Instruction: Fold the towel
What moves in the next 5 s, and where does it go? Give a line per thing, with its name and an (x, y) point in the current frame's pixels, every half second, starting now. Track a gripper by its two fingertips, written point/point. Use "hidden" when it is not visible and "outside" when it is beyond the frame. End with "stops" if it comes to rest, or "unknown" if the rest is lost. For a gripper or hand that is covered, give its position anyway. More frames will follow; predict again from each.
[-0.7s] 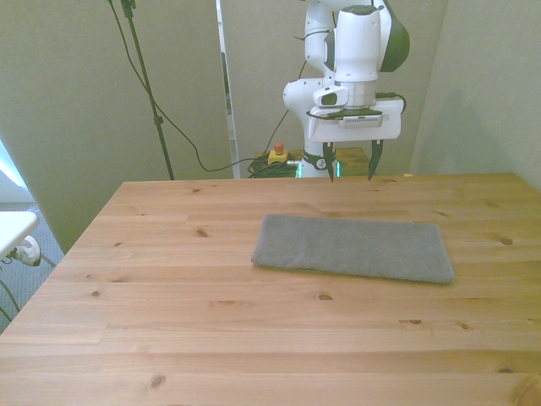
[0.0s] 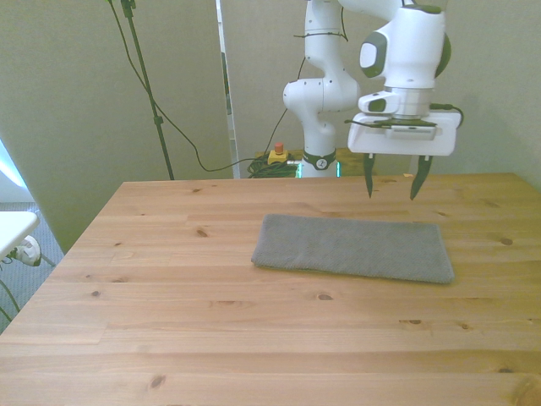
gray towel: (353, 247) (353, 247) (353, 247) (353, 247) (353, 247) (353, 247) (353, 247) (352, 245) (350, 240) (332, 232) (313, 229)
gripper: (369, 193)/(407, 195) (427, 217)/(464, 232) (445, 225)/(479, 245) (439, 233)/(470, 254) (424, 230)/(451, 252) (412, 228)/(436, 250) (418, 233)/(433, 246) (426, 236)/(431, 240) (420, 211)/(420, 211) (378, 177)/(378, 177) (317, 178)/(317, 178)

